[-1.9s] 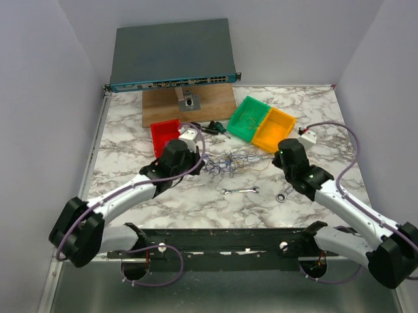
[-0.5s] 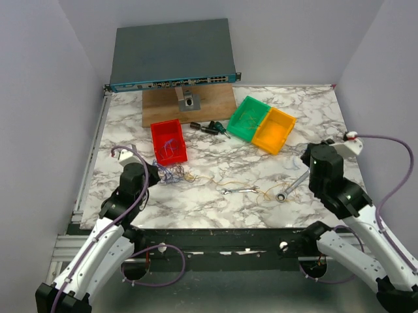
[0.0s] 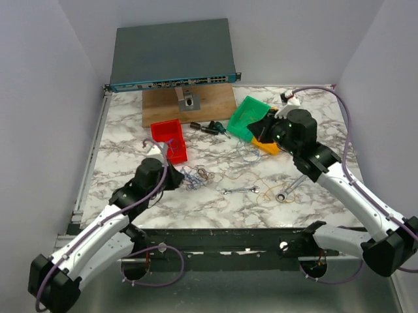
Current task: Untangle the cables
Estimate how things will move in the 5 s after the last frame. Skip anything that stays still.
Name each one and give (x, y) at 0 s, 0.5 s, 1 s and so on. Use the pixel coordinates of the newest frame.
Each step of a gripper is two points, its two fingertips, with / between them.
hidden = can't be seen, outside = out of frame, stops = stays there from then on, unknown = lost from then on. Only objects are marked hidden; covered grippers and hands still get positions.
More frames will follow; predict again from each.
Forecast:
blue cable: (248, 150) (208, 125) (174, 136) (171, 139) (168, 147) stops
blue cable: (190, 180) (206, 199) (206, 199) (206, 199) (206, 199) (206, 199) (206, 199) (206, 199) (210, 198) (225, 181) (235, 173)
black cable: (198, 175) (212, 194) (212, 194) (212, 194) (212, 194) (212, 194) (212, 194) (212, 194) (216, 187) (225, 171) (234, 166)
black cable: (194, 178) (208, 198) (208, 198) (208, 198) (208, 198) (208, 198) (208, 198) (208, 198) (212, 195) (225, 178) (234, 172)
black cable: (202, 174) (217, 190) (217, 190) (217, 190) (217, 190) (217, 190) (217, 190) (217, 192) (219, 183) (227, 166) (236, 161)
short yellow cable: (206, 175) (221, 183) (221, 183) (221, 183) (221, 183) (221, 183) (221, 183) (221, 187) (222, 179) (229, 161) (238, 157)
robot's left gripper: (183, 175)/(183, 175) (185, 166)/(201, 167) (144, 153)/(164, 151) (138, 156)/(158, 153) (138, 156)/(158, 154) (150, 166)/(170, 163) (192, 182)/(205, 184) (195, 185)/(208, 186) (196, 186)/(209, 188) (205, 189)/(216, 191) (201, 179)/(213, 184)
robot's right gripper: (250, 125)/(250, 125) (218, 102)/(218, 102) (179, 106)/(179, 106) (171, 126)/(171, 126) (165, 143)/(169, 142) (175, 140)/(195, 132) (223, 182)/(236, 176) (219, 190)/(226, 186) (223, 181)/(224, 181) (232, 158)/(232, 158) (239, 156)/(239, 156)

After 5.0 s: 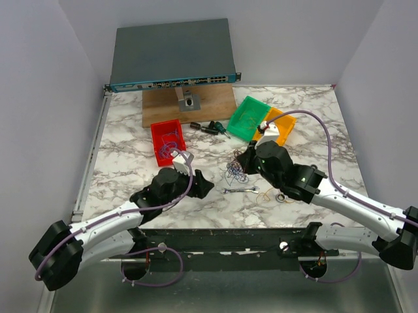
blue cable: (235, 173) (230, 179) (227, 178) (210, 173) (198, 170) (203, 170) (208, 171) (206, 164) (224, 161) (251, 163) (238, 164)
black cable: (234, 166) (232, 169) (232, 168) (228, 162) (224, 158) (216, 161) (208, 164) (212, 158) (228, 161) (248, 167) (240, 159)
black cable: (234, 171) (230, 176) (228, 176) (213, 172) (202, 168) (203, 168) (205, 168) (205, 161) (223, 163) (248, 171) (238, 168)
black cable: (236, 161) (234, 164) (235, 164) (235, 160) (235, 160) (237, 176) (239, 193) (235, 187) (244, 185) (260, 189) (257, 189)
long yellow cable: (269, 191) (269, 191) (269, 190) (269, 188) (269, 187) (271, 190) (272, 194) (272, 194) (273, 192) (276, 188) (275, 185)
short yellow cable: (238, 157) (235, 160) (236, 160) (238, 160) (239, 162) (235, 176) (231, 190) (230, 183) (243, 180) (262, 182) (254, 182)
robot's left gripper: (201, 179)/(213, 184) (216, 168)/(225, 174) (228, 173)/(229, 173) (197, 163)/(197, 163) (179, 163)/(179, 163) (188, 165)/(188, 165) (204, 153)/(204, 153) (211, 149)/(211, 149) (194, 151)/(198, 152) (200, 157)/(213, 162) (215, 155)/(229, 161)
robot's right gripper: (239, 156)/(239, 156) (237, 159)/(237, 159) (237, 159)/(237, 159) (273, 150)/(273, 150) (298, 144)/(299, 144) (259, 148)/(274, 150) (220, 176)/(232, 165) (218, 169)/(219, 169) (237, 152)/(237, 152) (234, 138)/(234, 138) (228, 133)/(228, 133)

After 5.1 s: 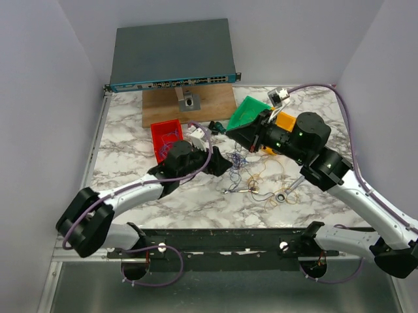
blue cable: (236, 164) (232, 165) (218, 175) (191, 177) (187, 185) stops
black cable: (238, 158) (251, 148) (287, 130) (332, 147) hidden (270, 134) (266, 127) (272, 130) (272, 134) (272, 135) hidden
black cable: (236, 167) (232, 167) (221, 172) (194, 173) (187, 176) (187, 176) (188, 177) (189, 178) stops
black cable: (256, 189) (255, 189) (252, 188) (248, 189) stops
short yellow cable: (253, 182) (252, 183) (250, 185) (247, 185) stops
robot's left gripper: (219, 157)/(232, 163) (236, 166)/(236, 166) (206, 175)/(206, 175) (172, 167)/(172, 167) (170, 165)/(170, 165) (170, 165)/(170, 165) (175, 167)/(175, 167) (177, 167)/(177, 167) (180, 169)/(180, 169) (182, 168)/(182, 168) (185, 167)/(185, 167)
robot's right gripper: (227, 131)/(227, 131) (236, 120)/(236, 119) (329, 87)/(329, 87) (316, 101)/(317, 101) (279, 109)/(280, 109) (264, 93)/(264, 93) (277, 90)/(278, 90) (276, 96)/(277, 96) (272, 119)/(272, 119) (270, 121)/(282, 127) (236, 137)/(255, 137)

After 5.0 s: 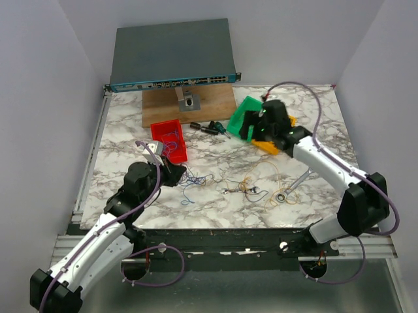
blue cable: (191, 185) (189, 185) (188, 185) (189, 177) (192, 162) (210, 155) (249, 162) (244, 163) (253, 170) stops
black cable: (192, 178) (189, 177) (185, 176) (177, 175) (167, 174) (158, 174) (170, 175) (187, 172) (202, 173) (207, 168) (217, 167)
black cable: (248, 190) (248, 190) (248, 190) (245, 187) (239, 183) (238, 164) (267, 152) (256, 167) (257, 183) (257, 187) (257, 187)
short yellow cable: (244, 185) (244, 185) (244, 185) (242, 182) (238, 176) (243, 155) (270, 143) (264, 160) (267, 179) (268, 185) (268, 185)
robot's left gripper: (185, 167)/(185, 167) (179, 165)/(179, 165) (174, 165)/(174, 165) (173, 164)/(173, 164) (167, 164)/(167, 164) (143, 173)/(143, 173) (162, 167)/(162, 167) (185, 160)/(185, 160) (201, 159)/(201, 159) (211, 160)/(211, 160) (208, 156)/(213, 158)
robot's right gripper: (240, 133)/(259, 134) (215, 178)/(227, 171) (203, 172)/(210, 164) (201, 176)/(203, 172) (213, 152)/(213, 151) (281, 119)/(281, 119) (279, 117)/(279, 117) (268, 124)/(279, 125) (227, 165)/(236, 156) (203, 180)/(213, 166) (209, 164)/(209, 164)

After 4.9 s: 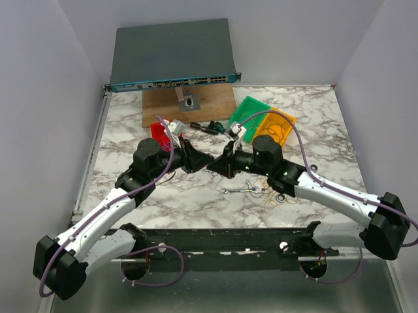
blue cable: (256, 170) (250, 164) (250, 164) (251, 164) (252, 164) (254, 165) (253, 166) (247, 167) (218, 162) (185, 162) (186, 161)
black cable: (213, 170) (247, 149) (266, 137) (271, 134) stops
black cable: (257, 187) (257, 187) (257, 187) (257, 187) (257, 187) (257, 187) (259, 182) (271, 170) (252, 154) (230, 164) (225, 168)
long yellow cable: (278, 189) (277, 186) (277, 186) (277, 186) (277, 187) (277, 188) (278, 187) (275, 177) (275, 145) (293, 148) (283, 143)
short yellow cable: (268, 185) (268, 185) (268, 185) (268, 185) (268, 185) (268, 184) (267, 179) (269, 165) (241, 160) (201, 160) (198, 161)
robot's left gripper: (211, 157)/(214, 158) (196, 156)/(208, 159) (206, 168)/(221, 172) (212, 162)/(229, 165) (222, 162)/(238, 166) (234, 160)/(249, 164) (242, 163)/(258, 165) (247, 170)/(247, 170) (214, 166)/(214, 166) (174, 165)/(174, 165) (173, 163)/(173, 163)
robot's right gripper: (208, 165)/(208, 165) (240, 129)/(241, 129) (267, 116)/(268, 116) (266, 116)/(284, 126) (271, 158)/(283, 163) (274, 175)/(274, 175) (270, 171)/(271, 171) (280, 151)/(280, 151) (300, 118)/(300, 118) (325, 121)/(326, 121) (301, 116)/(301, 116)

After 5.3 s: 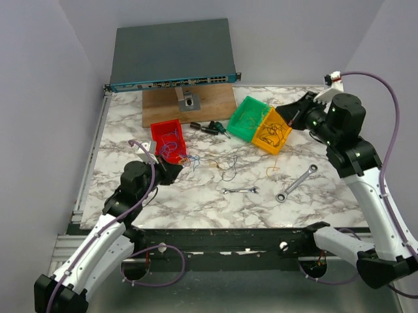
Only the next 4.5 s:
blue cable: (191, 160) (198, 164) (201, 165) stops
long yellow cable: (273, 138) (261, 85) (255, 68) (255, 74) (258, 64) (258, 84) (253, 99) (248, 111) (248, 104) (247, 110)
short yellow cable: (203, 162) (212, 166) (216, 168) stops
robot's left gripper: (182, 166)/(182, 166) (192, 171)/(192, 171) stops
robot's right gripper: (279, 107)/(279, 108) (278, 49)/(278, 49) (264, 37)/(264, 37) (266, 37)/(266, 38) (276, 15)/(276, 15) (270, 40)/(270, 41) (260, 74)/(260, 74) (251, 106)/(252, 106) (253, 75)/(253, 75) (251, 100)/(251, 100)

